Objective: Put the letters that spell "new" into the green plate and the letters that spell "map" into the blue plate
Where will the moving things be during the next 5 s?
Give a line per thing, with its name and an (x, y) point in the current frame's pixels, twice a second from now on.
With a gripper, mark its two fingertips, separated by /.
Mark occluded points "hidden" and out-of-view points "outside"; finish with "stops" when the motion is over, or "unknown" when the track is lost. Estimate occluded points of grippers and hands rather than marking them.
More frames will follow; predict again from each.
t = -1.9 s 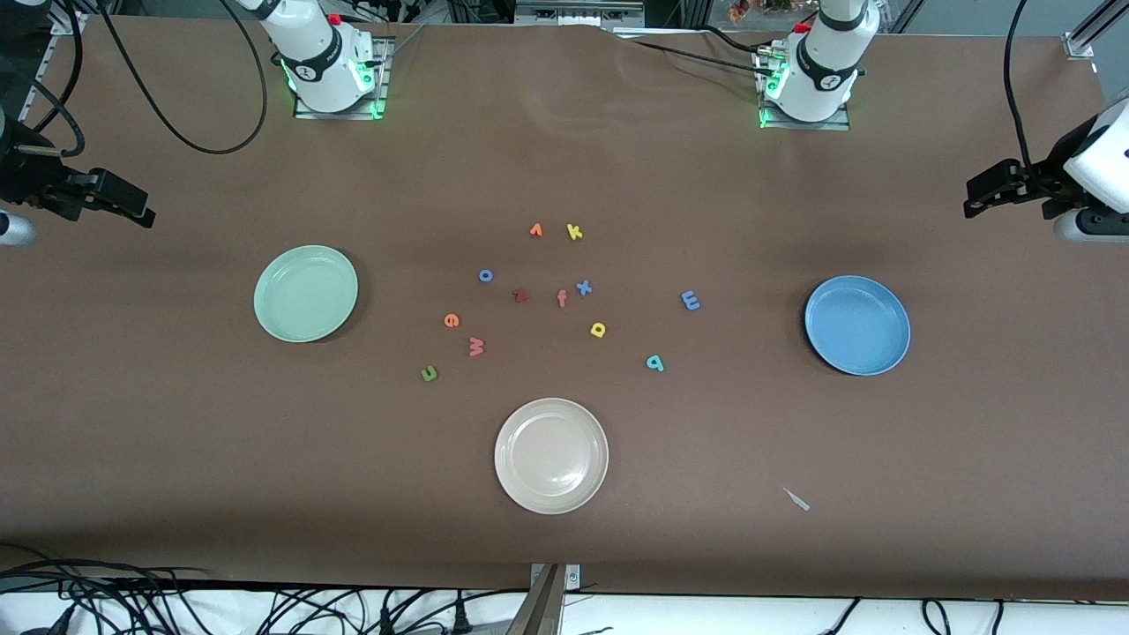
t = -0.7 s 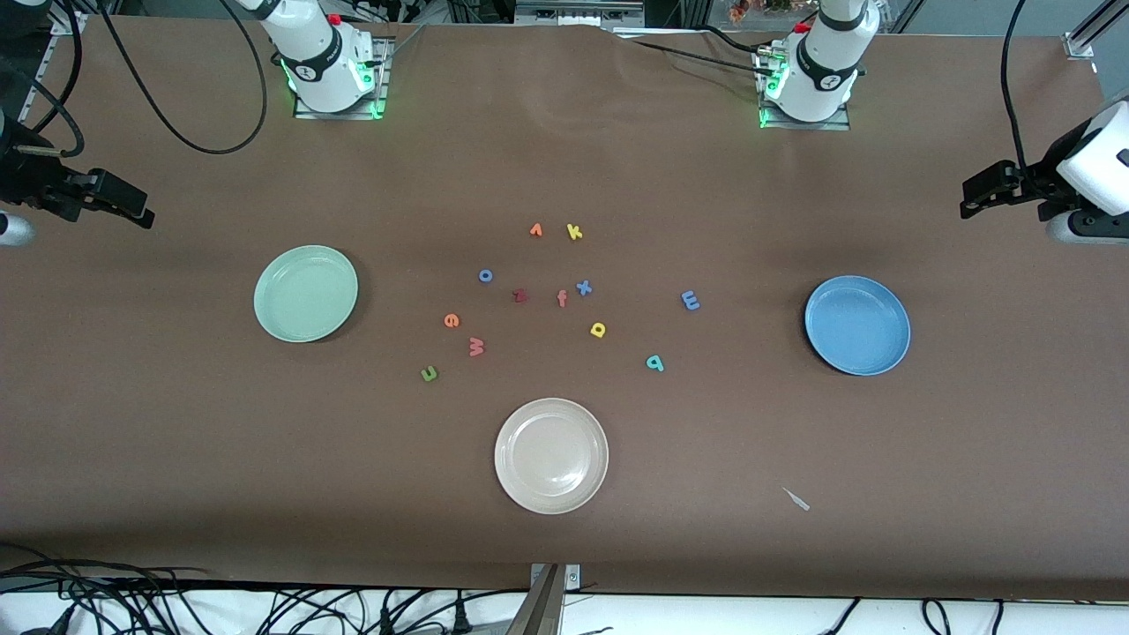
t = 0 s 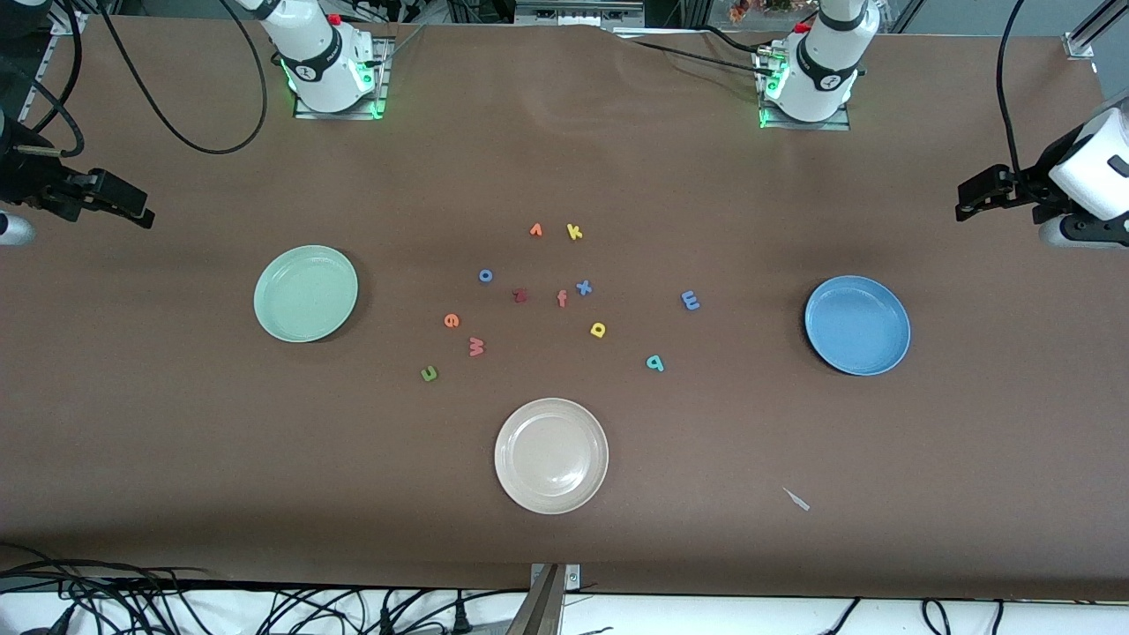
robot's left gripper: (956, 217)/(1026, 219) (955, 218)/(1025, 220) (953, 220)/(1023, 223) (953, 221)/(1023, 224) (953, 221)/(1023, 224) (953, 221)/(1023, 224) (952, 221)/(1022, 224) (952, 221)/(1022, 224) (949, 221)/(1019, 224) (928, 233)/(995, 238) (815, 254)/(875, 259)
robot's right gripper: (81, 216)/(148, 222) (81, 216)/(148, 222) (81, 216)/(148, 222) (81, 216)/(148, 222) (81, 216)/(148, 222) (81, 216)/(148, 222) (82, 216)/(149, 222) (82, 216)/(149, 222) (89, 216)/(157, 221) (149, 219)/(212, 232) (262, 284)/(309, 312)

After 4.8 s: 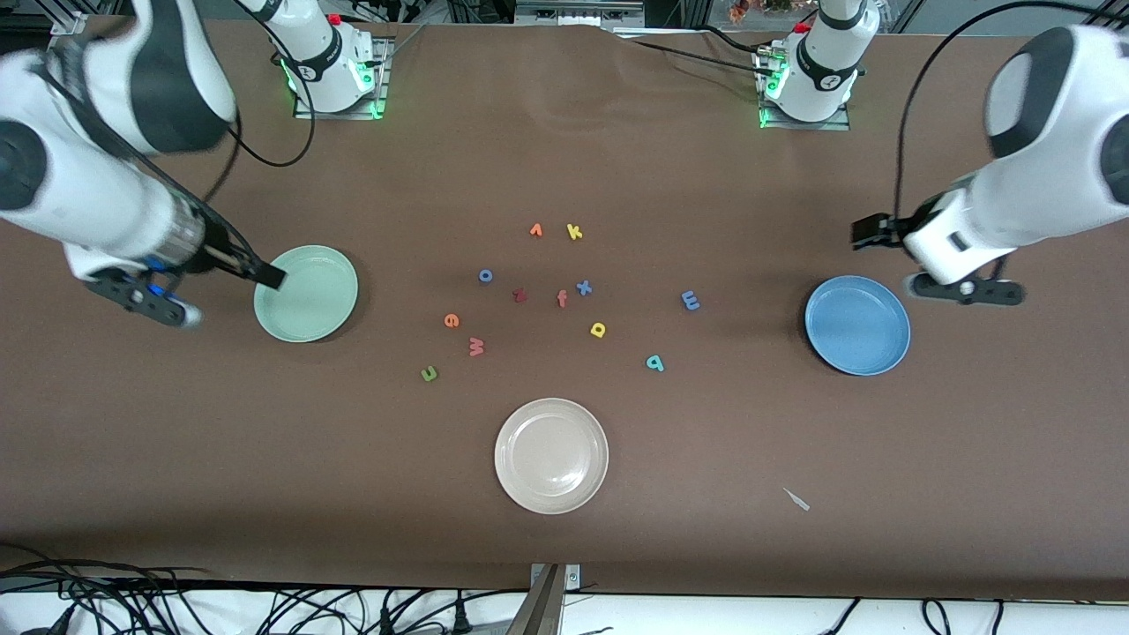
green letter n: (429, 374) (429, 374) (429, 374) (429, 374) (429, 374) (425, 375) (418, 377) (329, 368) (289, 322) (291, 299) hidden
robot's left gripper: (856, 245)/(917, 252) (762, 267)/(819, 267) (698, 277)/(746, 270) (658, 297)/(700, 285) (661, 305)/(701, 290) (665, 308)/(704, 292) (670, 307)/(697, 296) (675, 306)/(691, 299) (677, 305)/(688, 300) (709, 300)/(722, 297) (814, 310)/(828, 311)
robot's right gripper: (225, 255)/(277, 279) (320, 324)/(356, 358) (394, 336)/(417, 375) (411, 352)/(426, 379) (416, 360)/(430, 387) (421, 370)/(429, 385) (410, 374)/(417, 384) (317, 352)/(327, 361) (270, 306)/(280, 314) (282, 298)/(293, 306) (294, 290)/(326, 321)

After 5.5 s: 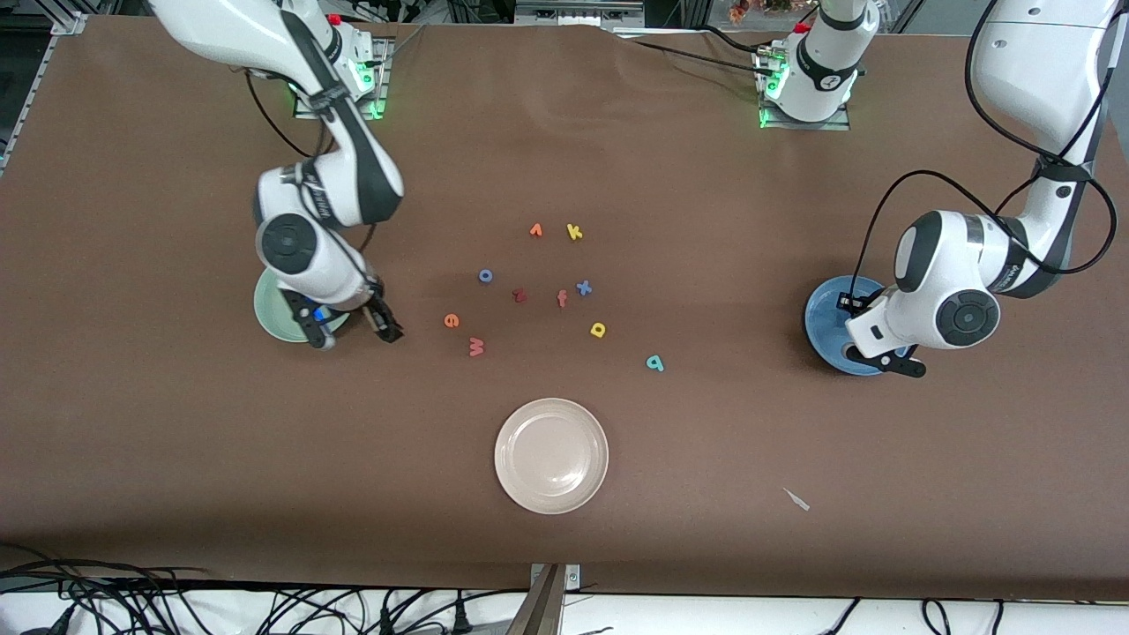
orange letter e: (452, 319) (452, 319) hidden hidden hidden hidden hidden (316, 275) hidden hidden hidden
robot's left gripper: (846, 307)/(866, 312) (806, 316)/(854, 324) (733, 329)/(781, 324) (666, 360)/(710, 344) (642, 364)/(682, 346) (639, 366)/(680, 348) (638, 368)/(674, 351) (637, 366)/(661, 355) (641, 365)/(656, 359) (644, 366)/(656, 360) (665, 370)/(678, 365)
robot's right gripper: (372, 290)/(395, 330) (440, 305)/(452, 346) (447, 309)/(456, 345) (452, 319)/(457, 341) (451, 327)/(454, 340) (388, 316)/(394, 329) (305, 281)/(313, 293) (311, 268)/(319, 279) (308, 267)/(333, 298) (335, 291)/(376, 317) (397, 325)/(444, 332)

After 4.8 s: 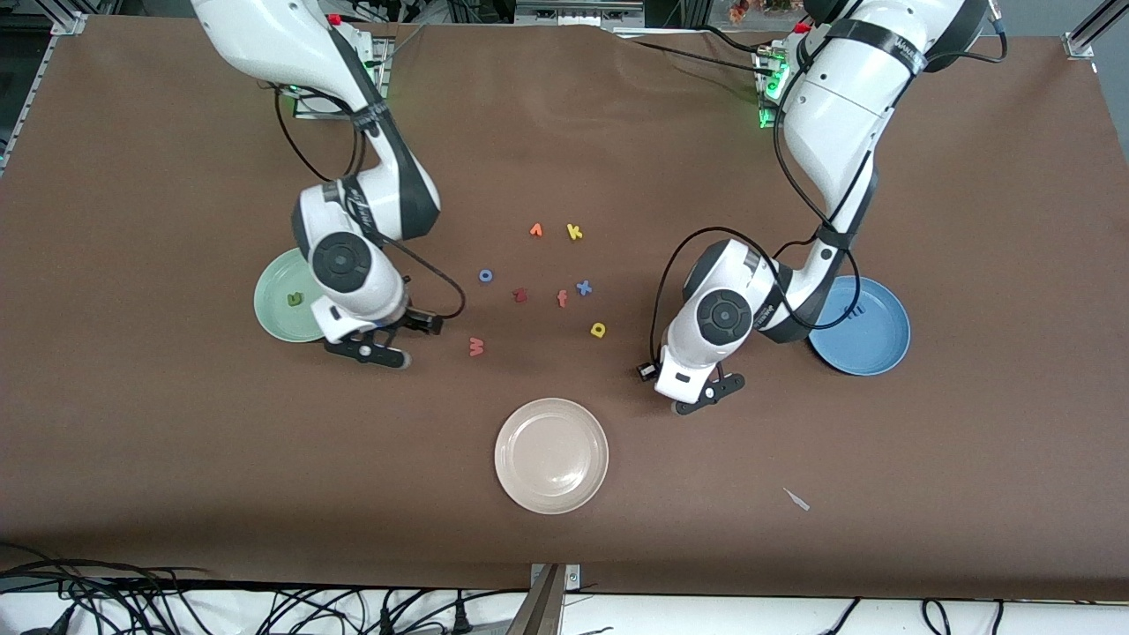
red letter w: (476, 346) (476, 346) (476, 346) (476, 346) (459, 355) hidden hidden hidden (319, 296) stops
robot's left gripper: (653, 371)/(665, 366) (704, 360)/(718, 356) (770, 334)/(785, 333) (824, 313)/(838, 313) (838, 307)/(861, 311) (800, 312)/(847, 320) (720, 314)/(767, 315) (644, 318)/(689, 311) (599, 319)/(643, 309) (586, 326)/(629, 312) (577, 333)/(617, 315)
robot's right gripper: (379, 318)/(426, 330) (419, 332)/(466, 337) (448, 347)/(492, 349) (467, 348)/(486, 348) (459, 356)/(473, 357) (344, 339)/(359, 340) (306, 298)/(319, 300) (297, 299)/(329, 303) (267, 314)/(320, 319) (204, 306)/(267, 306) (145, 277)/(210, 278)

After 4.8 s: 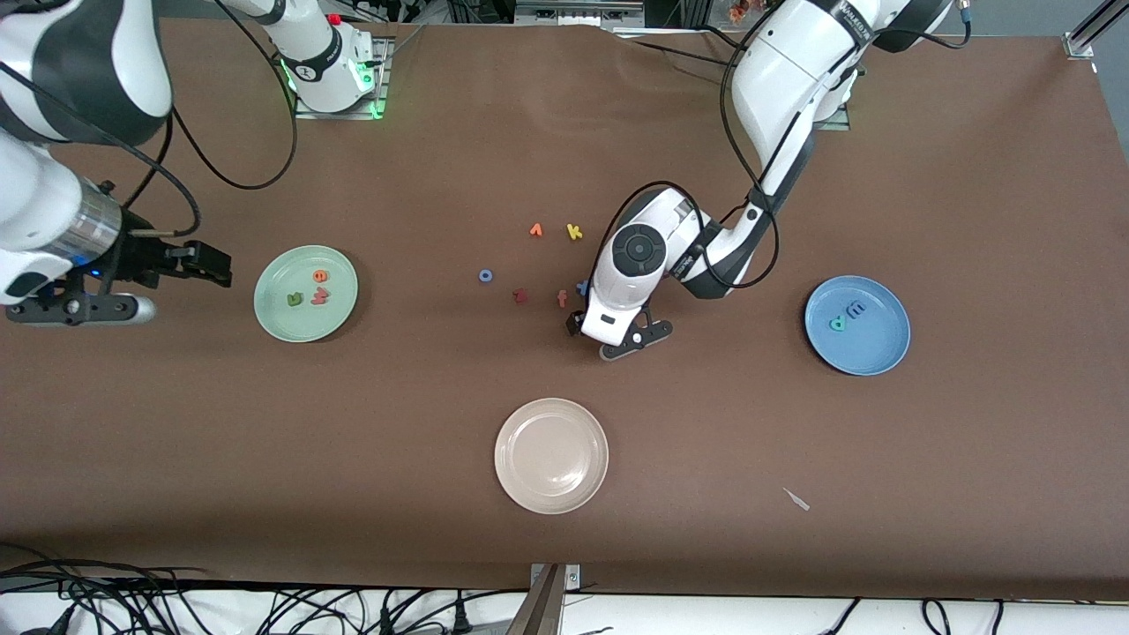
robot's left gripper: (580, 330)/(621, 314) (578, 338)/(615, 315) (576, 337)/(610, 312) (580, 336)/(607, 315) (585, 334)/(602, 320) (587, 332)/(599, 322) (588, 331)/(599, 323) (603, 341)/(614, 333) (664, 341)/(678, 335) (748, 340)/(763, 337) (806, 321)/(821, 321)
robot's right gripper: (158, 281)/(225, 280) (99, 267)/(164, 267) (111, 238)/(182, 241) (91, 230)/(161, 235) (92, 226)/(158, 231) stops

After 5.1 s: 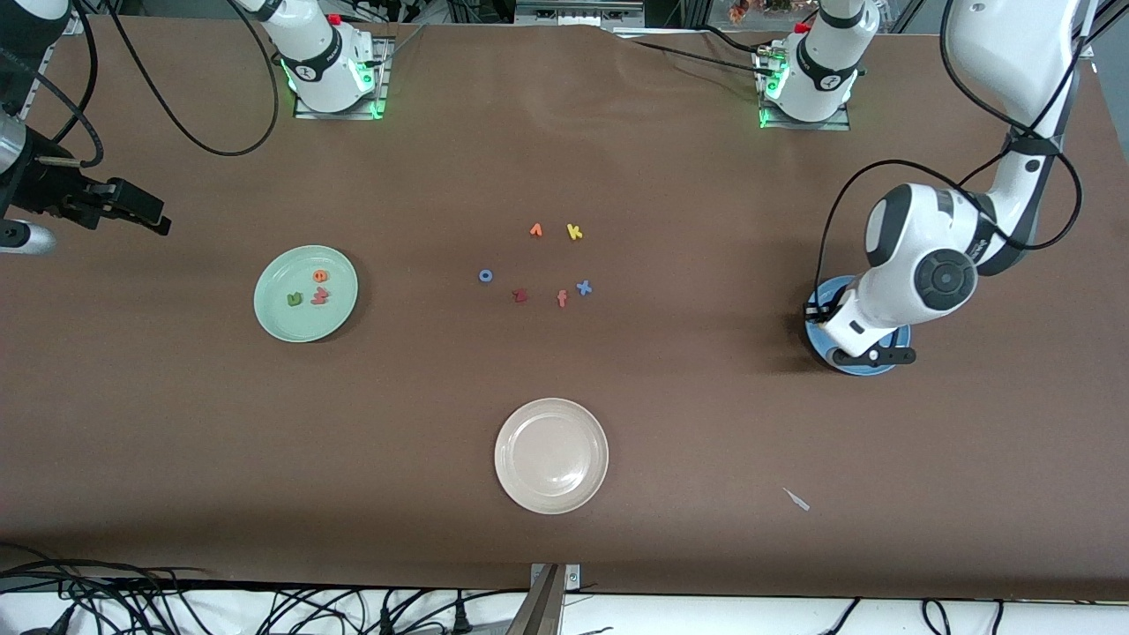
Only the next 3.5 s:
robot's left gripper: (811, 320)/(826, 319) (846, 311)/(862, 312) (851, 306)/(894, 311) (899, 294)/(953, 297) (952, 263)/(1013, 263) (978, 229)/(1044, 227) (964, 204)/(1037, 207) (965, 212)/(1038, 216)

